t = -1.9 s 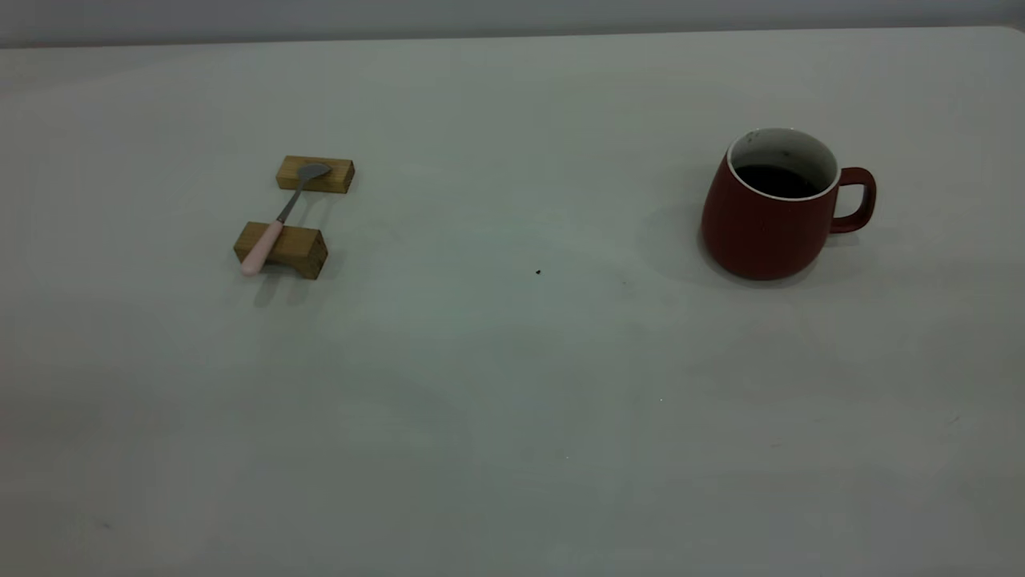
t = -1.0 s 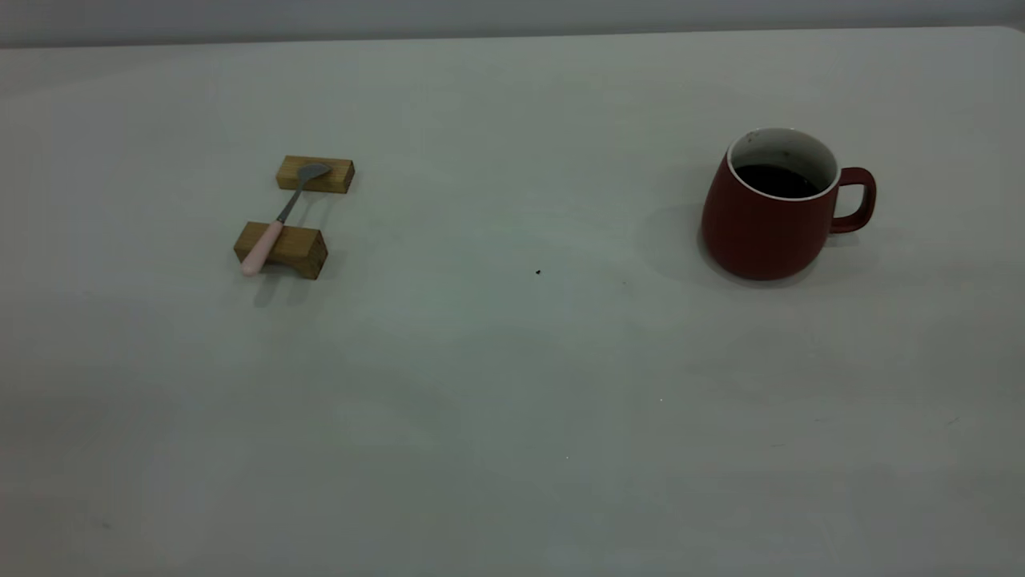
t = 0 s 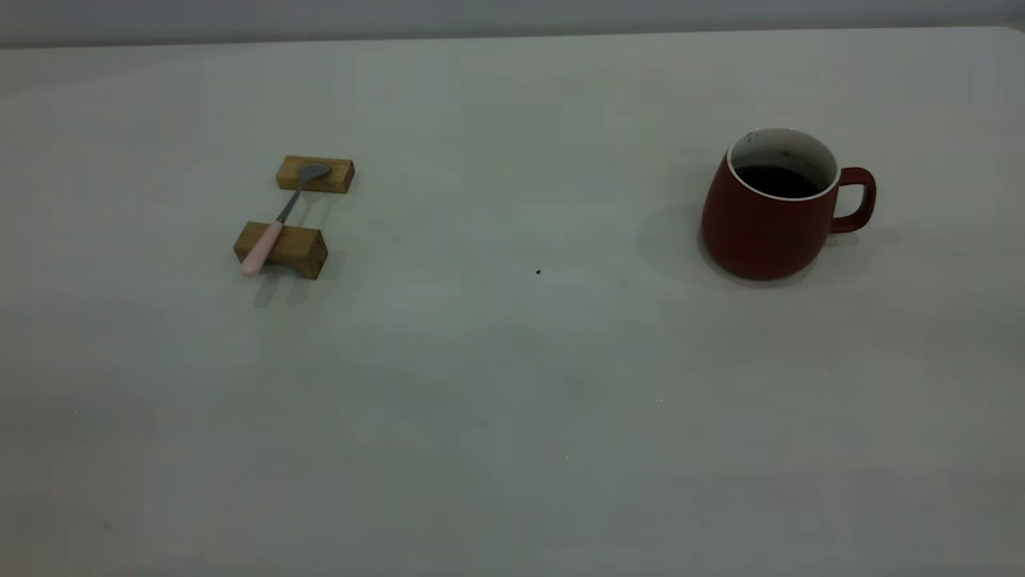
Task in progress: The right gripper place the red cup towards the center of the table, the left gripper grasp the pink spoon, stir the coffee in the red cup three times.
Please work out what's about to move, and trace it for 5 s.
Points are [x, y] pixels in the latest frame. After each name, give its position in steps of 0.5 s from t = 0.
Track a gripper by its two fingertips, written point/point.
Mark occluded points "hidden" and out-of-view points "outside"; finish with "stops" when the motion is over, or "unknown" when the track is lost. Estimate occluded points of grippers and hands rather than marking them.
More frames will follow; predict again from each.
red cup with coffee: [777, 205] [777, 205] [777, 205] [777, 205] [778, 204] [763, 204] [660, 216] [601, 216] [556, 216] stops
robot's right gripper: outside outside outside [903, 178]/[931, 126] [859, 199]/[875, 140] [828, 233]/[828, 174] [718, 260]/[720, 201] [605, 254]/[621, 194] [603, 243]/[627, 190] [840, 8]/outside outside

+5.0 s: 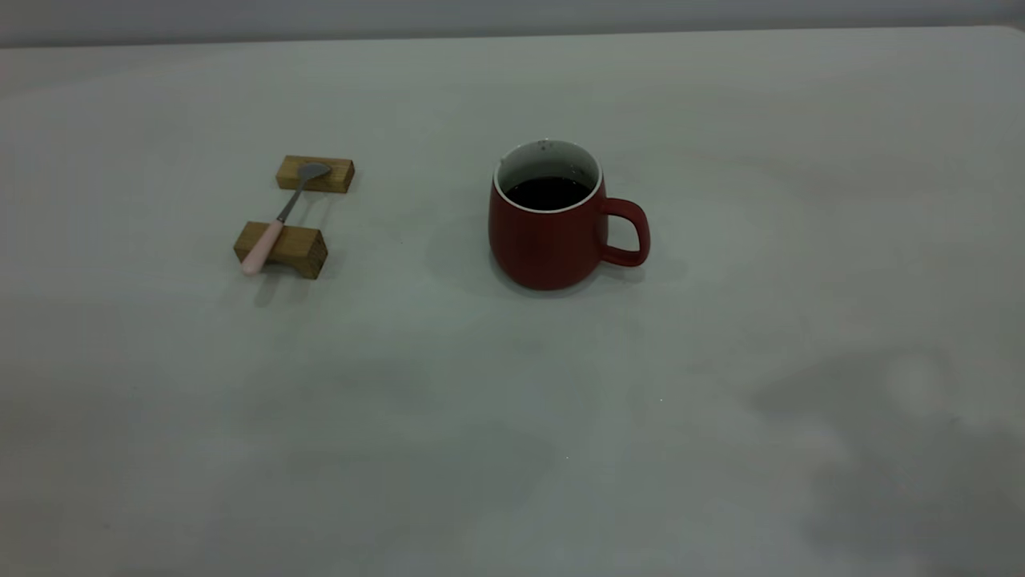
robot's left gripper: outside outside outside outside outside outside outside [18, 100]/[113, 96] [148, 218]/[225, 220] [209, 256]/[279, 259] [222, 279]/[284, 283]

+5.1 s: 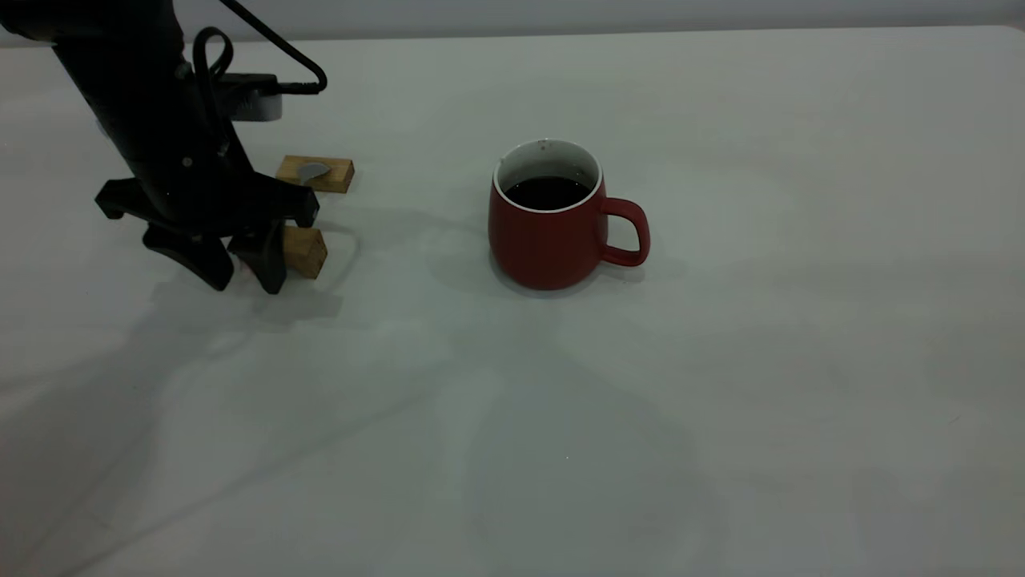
pink-handled spoon: [282, 218] [283, 211] [392, 128] [480, 75] [512, 100] [544, 126] [564, 171] [562, 158] [531, 160] [525, 168] [525, 175]
robot's left gripper: [228, 281]/[280, 285] [247, 265]/[267, 266] [374, 141]/[392, 123] outside [616, 30]/[614, 17] [588, 74]/[585, 58] [614, 119]/[611, 104] [593, 95]/[590, 79] [575, 122]/[574, 107] [602, 113]/[602, 99] [570, 114]/[570, 99]

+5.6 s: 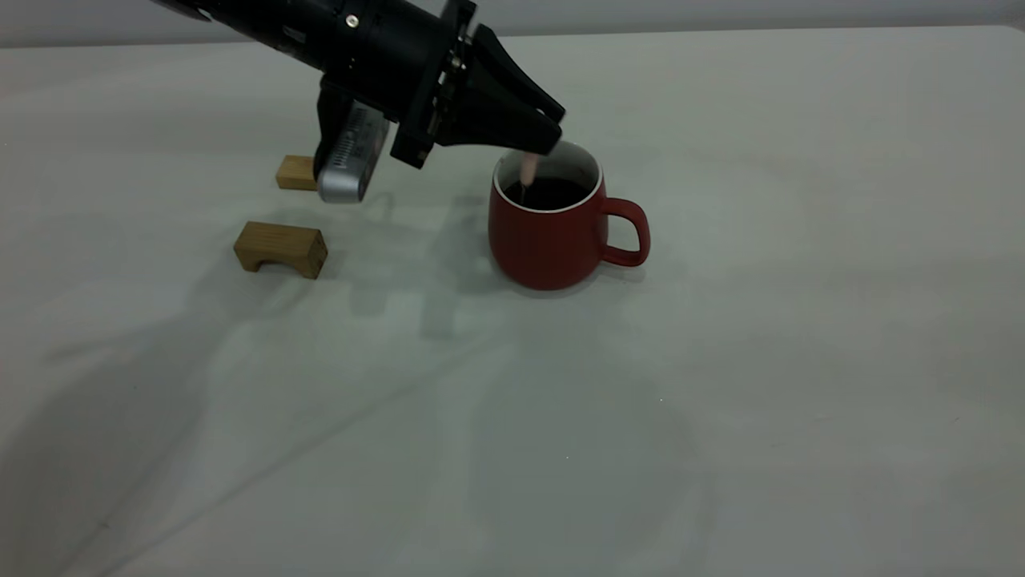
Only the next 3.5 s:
pink-handled spoon: [525, 184] [549, 184] [573, 183] [580, 186] [575, 192] [569, 198] stops
robot's left gripper: [556, 140]/[559, 125] [583, 151]/[586, 134] [569, 161]/[587, 113] [418, 93]/[483, 43] outside outside outside outside

